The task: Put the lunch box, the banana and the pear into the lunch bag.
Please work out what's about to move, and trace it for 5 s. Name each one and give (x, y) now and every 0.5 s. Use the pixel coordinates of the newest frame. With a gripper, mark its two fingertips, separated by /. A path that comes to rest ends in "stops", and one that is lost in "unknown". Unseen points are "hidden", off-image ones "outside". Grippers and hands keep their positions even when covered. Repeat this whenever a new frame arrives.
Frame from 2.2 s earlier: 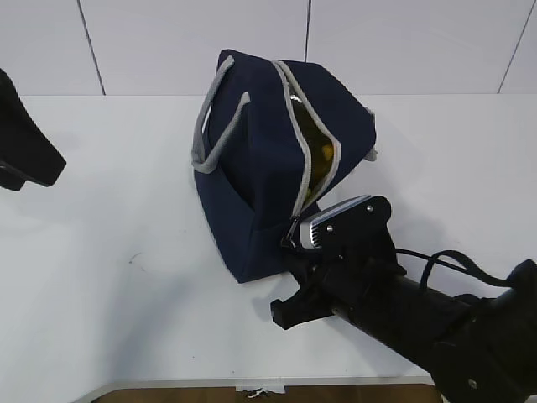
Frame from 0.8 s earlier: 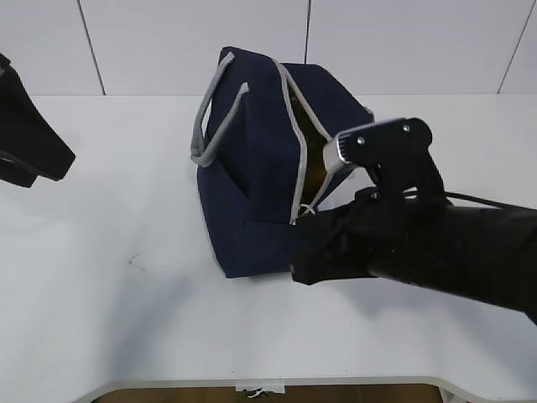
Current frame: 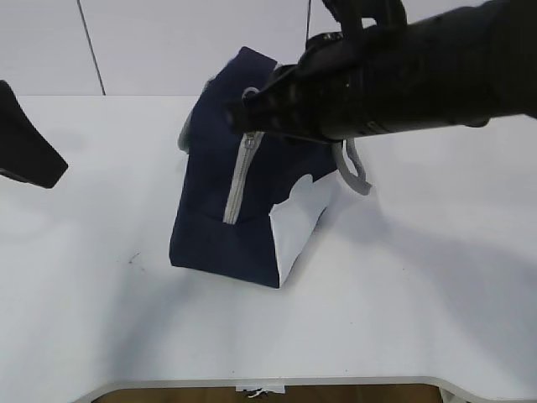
navy lunch bag with grey zipper and handles: (257, 170) (249, 171) (248, 173) (244, 181) (237, 191) (228, 198) (223, 207) (210, 211) (225, 216) (237, 220) (234, 220)
robot's left gripper: (53, 176)/(74, 179) (139, 160)/(159, 169) (183, 122)/(203, 129) (202, 140)/(202, 140) (186, 172)/(186, 172) (170, 174)/(170, 174) (157, 191)/(157, 192) (132, 163)/(132, 163) (151, 154)/(152, 154) (180, 118)/(199, 119) (230, 107)/(251, 106)
robot's right gripper: (251, 118)/(251, 118) (227, 96)/(227, 96) (227, 95)/(227, 95) (227, 98)/(227, 98) (233, 96)/(233, 96) (277, 68)/(277, 68) (314, 70)/(314, 70) (327, 83)/(327, 83) (321, 68)/(321, 68) (301, 59)/(301, 59) (296, 59)/(296, 59)

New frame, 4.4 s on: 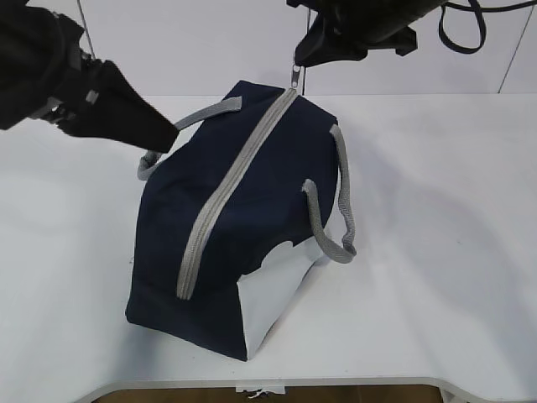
navy lunch bag with grey zipper and handles: (237, 220) (234, 220) (231, 220) (228, 220) (218, 206) (215, 202) (219, 210) (222, 216) (224, 218) stops
robot's left gripper: (173, 133)/(189, 137) (222, 108)/(243, 107) (245, 141)/(258, 141) (250, 126)/(250, 126) (243, 80)/(243, 80) (238, 84)/(239, 84) (240, 87)/(240, 87) (251, 114)/(251, 114) (253, 114)/(253, 114) (253, 114)/(253, 114) (225, 127)/(244, 130)
robot's right gripper: (303, 59)/(303, 59) (297, 59)/(297, 59) (295, 51)/(295, 51) (296, 51)/(296, 51) (302, 76)/(303, 76) (304, 123)/(304, 123) (304, 118)/(304, 118) (304, 116)/(304, 116) (291, 112)/(319, 116) (328, 80)/(361, 76) (358, 30)/(395, 26)

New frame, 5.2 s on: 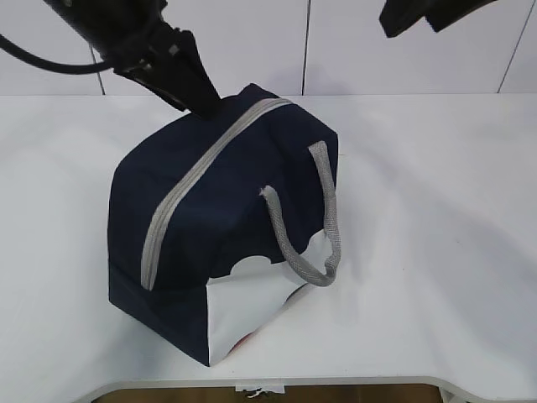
robot's left gripper: (209, 112)/(231, 117) (106, 70)/(139, 79) outside outside stops
robot's right gripper: (388, 27)/(428, 23) (495, 15)/outside outside outside stops

